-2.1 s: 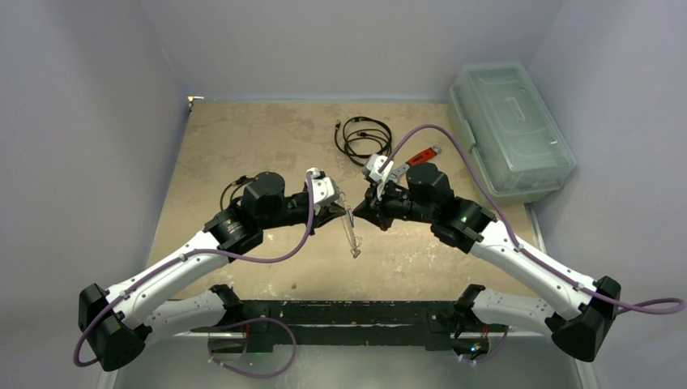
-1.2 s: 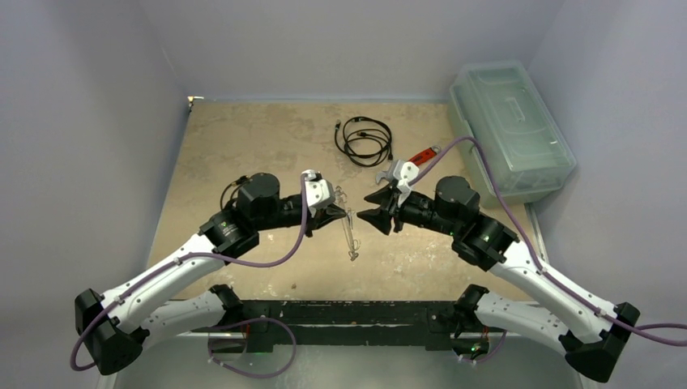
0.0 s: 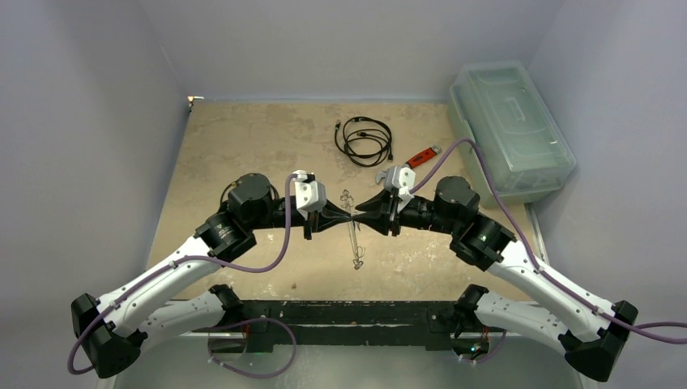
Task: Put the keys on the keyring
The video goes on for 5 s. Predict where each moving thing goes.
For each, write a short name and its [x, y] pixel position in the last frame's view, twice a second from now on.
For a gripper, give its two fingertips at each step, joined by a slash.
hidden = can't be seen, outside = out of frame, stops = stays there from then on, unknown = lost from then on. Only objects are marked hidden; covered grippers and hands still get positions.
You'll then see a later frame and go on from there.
robot's right gripper: [353, 216]/[355, 207] [358, 215]/[361, 205] [356, 216]/[358, 208] [354, 216]/[355, 213] [354, 217]/[355, 216] [360, 210]/[360, 209] [363, 215]/[363, 215] [361, 223]/[361, 223] stops

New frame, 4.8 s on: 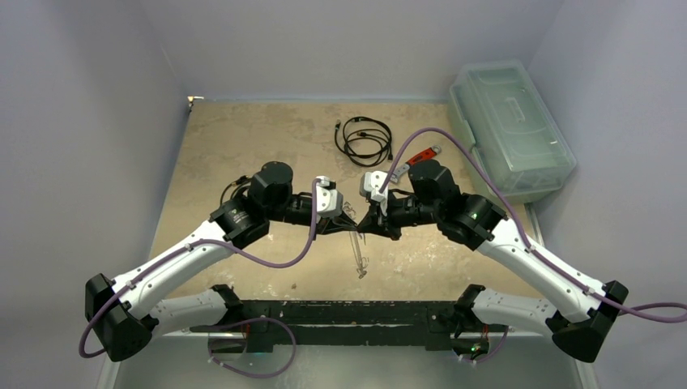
blue-headed key: [363, 235] [359, 232] [357, 228] [357, 227] [357, 227] [355, 226] [357, 225] [360, 226] [357, 228] [359, 228] [353, 223]
robot's right gripper: [358, 228]/[358, 227] [360, 228]/[364, 207] [359, 222]/[362, 208] [356, 220]/[358, 210] [356, 218]/[358, 212] [356, 217]/[356, 216] [359, 217]/[359, 217] [362, 215]/[362, 215] [361, 223]/[365, 207] [356, 221]/[359, 207] [352, 220]/[354, 213]

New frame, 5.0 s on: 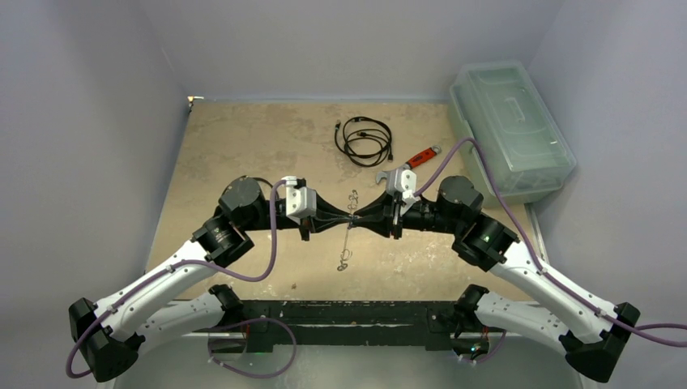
robot's left gripper: [353, 217]/[353, 218] [352, 216]/[352, 217] [352, 216]/[352, 218] [347, 209]/[349, 223] [350, 201]/[351, 216] [352, 210]/[351, 226] [352, 215]/[354, 225] [352, 213]/[355, 224] [354, 218]/[356, 228] [354, 223]/[354, 224] [353, 223]/[354, 225]

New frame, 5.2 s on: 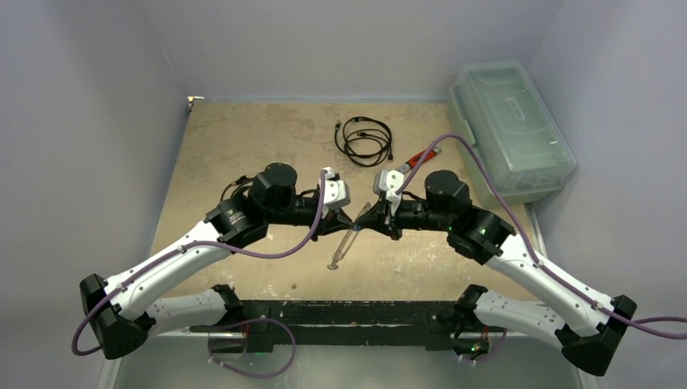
robot's right gripper: [357, 220]/[357, 220] [358, 220]/[358, 220] [359, 222]/[361, 217] [365, 227]/[369, 207] [361, 226]/[364, 212] [357, 225]/[358, 217] [357, 224]/[357, 223] stops

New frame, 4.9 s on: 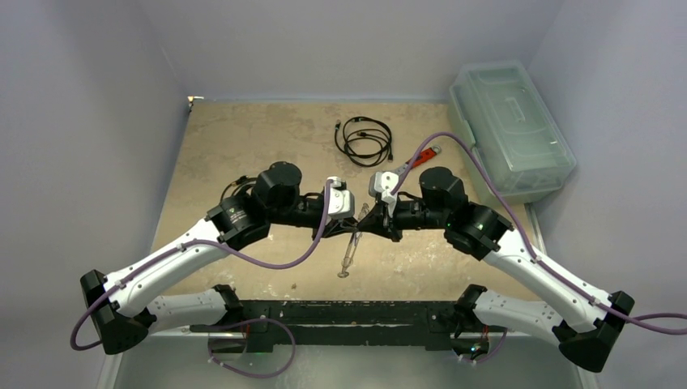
robot's right gripper: [357, 226]/[357, 226] [358, 227]/[358, 225] [364, 232]/[368, 212] [364, 232]/[368, 214] [362, 230]/[365, 217] [361, 230]/[363, 219] [362, 222]/[362, 222] [365, 223]/[365, 223] [366, 224]/[366, 223] [362, 230]/[364, 219] [359, 228]/[359, 228]

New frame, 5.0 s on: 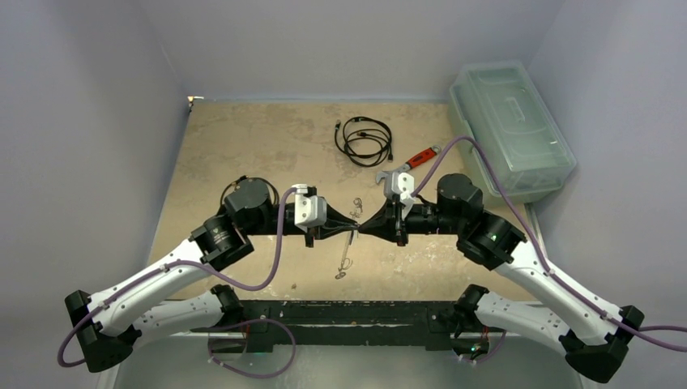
blue-headed key: [352, 235] [354, 233] [357, 229] [358, 220] [360, 221] [361, 223] stops
robot's left gripper: [358, 224]/[358, 226] [358, 219]/[359, 221] [360, 212]/[360, 214] [359, 209]/[360, 210] [360, 206]/[360, 208] [360, 208]/[360, 210] [360, 208]/[360, 209] [360, 207]/[360, 208] [359, 208]/[359, 209] [352, 199]/[356, 220] [349, 209]/[350, 221]
robot's right gripper: [358, 228]/[359, 228] [361, 228]/[361, 227] [361, 222]/[361, 222] [355, 222]/[356, 219] [364, 233]/[366, 214] [363, 227]/[367, 207] [360, 217]/[362, 208] [359, 215]/[360, 208] [357, 212]/[357, 211] stops

